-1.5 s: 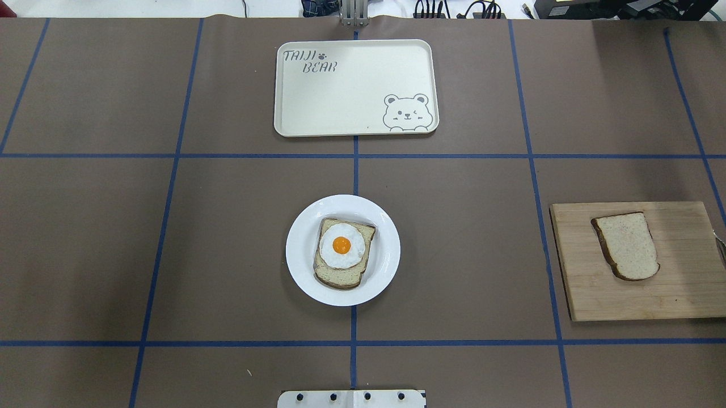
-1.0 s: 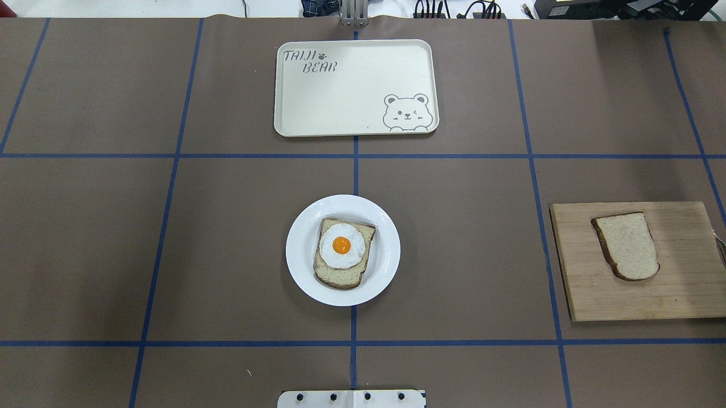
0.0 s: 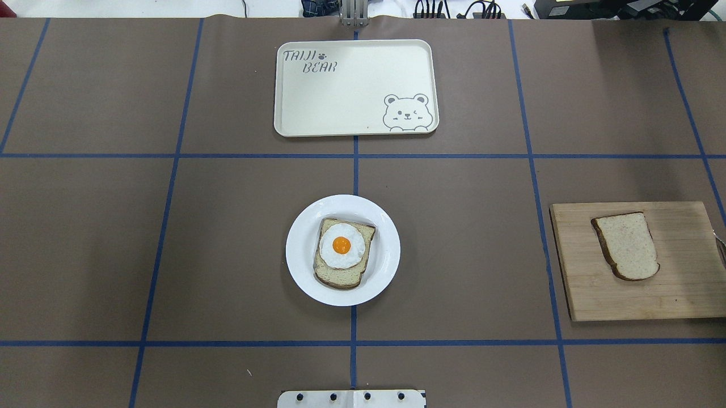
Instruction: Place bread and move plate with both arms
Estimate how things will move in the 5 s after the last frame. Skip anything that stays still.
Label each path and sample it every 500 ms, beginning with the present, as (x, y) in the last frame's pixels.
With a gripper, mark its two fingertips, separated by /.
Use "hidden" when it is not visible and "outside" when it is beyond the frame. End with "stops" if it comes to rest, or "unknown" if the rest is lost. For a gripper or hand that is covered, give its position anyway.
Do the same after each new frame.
robot's right gripper: outside outside (680, 159)/(722, 158) (647, 191)/(683, 186) (635, 215)/(663, 209) (632, 228)/(658, 223) (634, 229)/(648, 226) (633, 228)/(640, 226) (635, 227)/(635, 227) (637, 226)/(637, 226) (645, 219)/(652, 219)

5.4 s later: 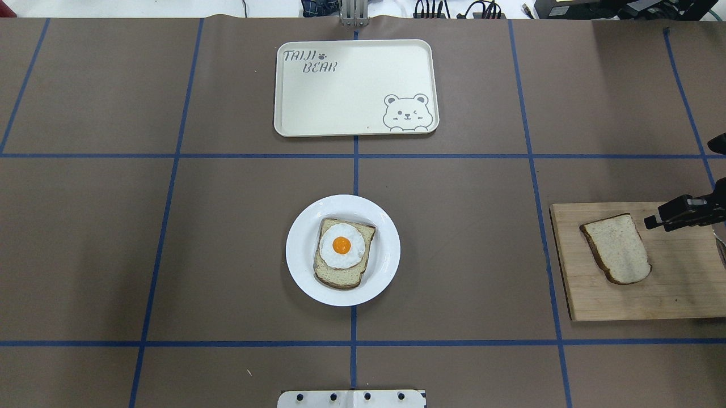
robot's right gripper: (646, 224)/(663, 226) (649, 232)/(663, 234) (629, 230)/(641, 231) (623, 233)/(635, 233) (624, 234)/(636, 234) (628, 240)/(639, 239) (633, 249)/(644, 247) (631, 248)/(637, 247) (633, 248)/(634, 247) (641, 248)/(642, 248) (653, 238)/(653, 238)

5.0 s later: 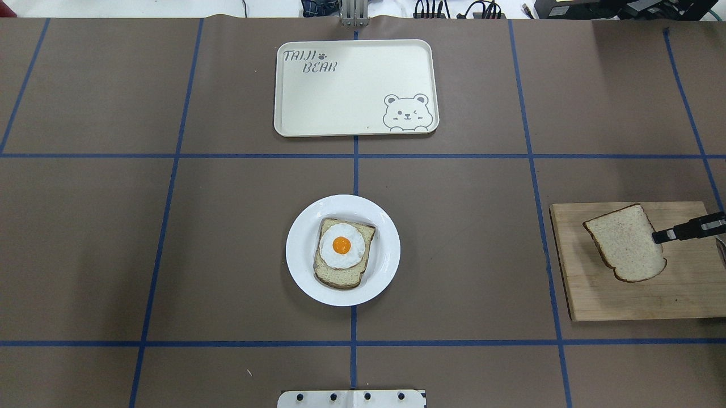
plain bread slice: (626, 243) (590, 202) (509, 173) (395, 194) (335, 235) (333, 248) (343, 248) stops
robot's right gripper: (653, 238)/(653, 238) (623, 200)/(624, 200) (542, 170)/(542, 171) (424, 193)/(425, 194) (354, 241)/(355, 241) (355, 252)/(356, 252) (366, 250)/(367, 250) (366, 255)/(367, 255) (363, 240)/(378, 243) (390, 184)/(428, 193) (485, 122)/(526, 127)

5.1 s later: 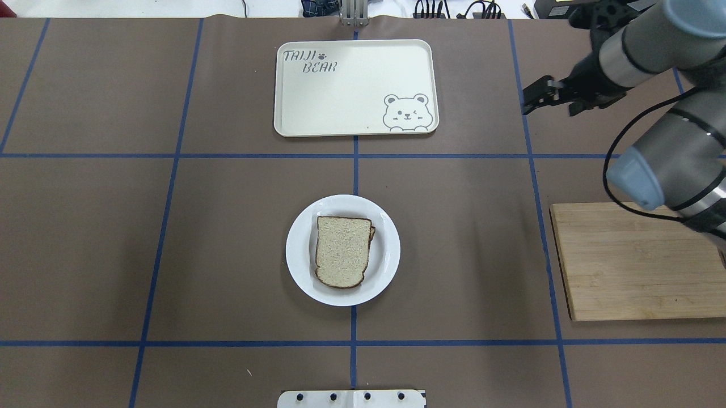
robot's left gripper: outside outside/(27, 113) (99, 155)/(128, 152) (214, 194)/(242, 188) (266, 220)/(291, 213) (284, 240)/(299, 236) (289, 246)/(301, 243) (282, 250)/(294, 246) (288, 259)/(300, 255) (297, 267)/(308, 264) (302, 268)/(308, 266)
robot's right gripper: (527, 111)/(569, 112) (697, 108)/outside outside outside stops

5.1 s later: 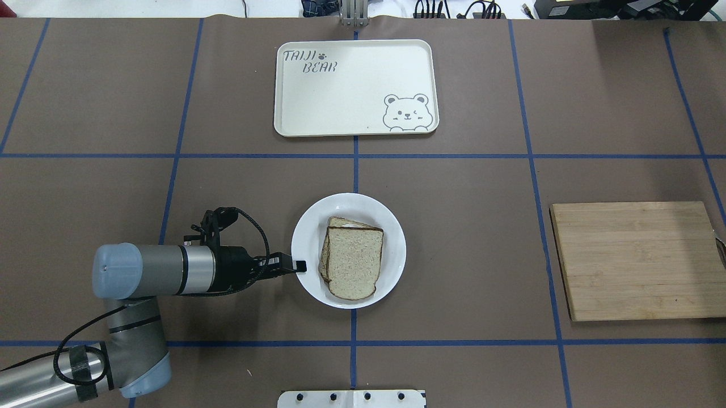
plain bread slice: (354, 263) (360, 262) (365, 237) (363, 141) (350, 63) (355, 55) (358, 66) stops
white round plate: (348, 250) (351, 248) (356, 225) (352, 139) (340, 67) (344, 61) (349, 76) stops
bread slice with fried egg: (349, 254) (352, 252) (357, 230) (356, 142) (343, 71) (348, 65) (352, 80) stops
robot's left gripper: (304, 267)/(307, 266) (307, 265)/(309, 264) (313, 248)/(314, 247) (320, 176)/(320, 175) (324, 98)/(324, 96) (334, 88)/(334, 86) (343, 110)/(344, 100) (339, 128)/(347, 91) (319, 150)/(338, 115) (283, 158)/(319, 141) (210, 146)/(257, 152)

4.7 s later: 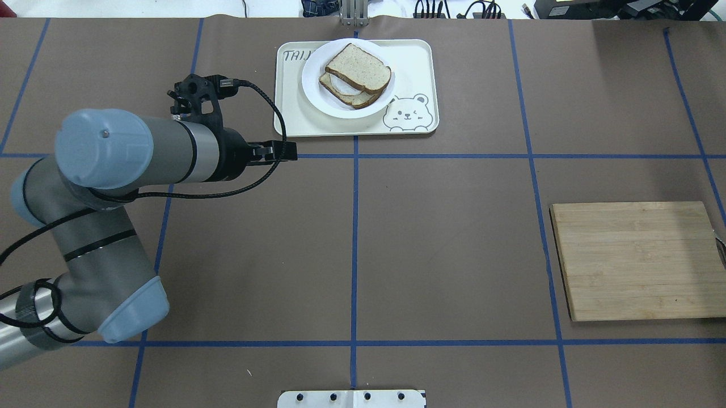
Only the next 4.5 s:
robot's left gripper: (253, 158)/(296, 153) (162, 128)/(210, 144) (32, 97)/(80, 120) outside outside outside outside outside stops

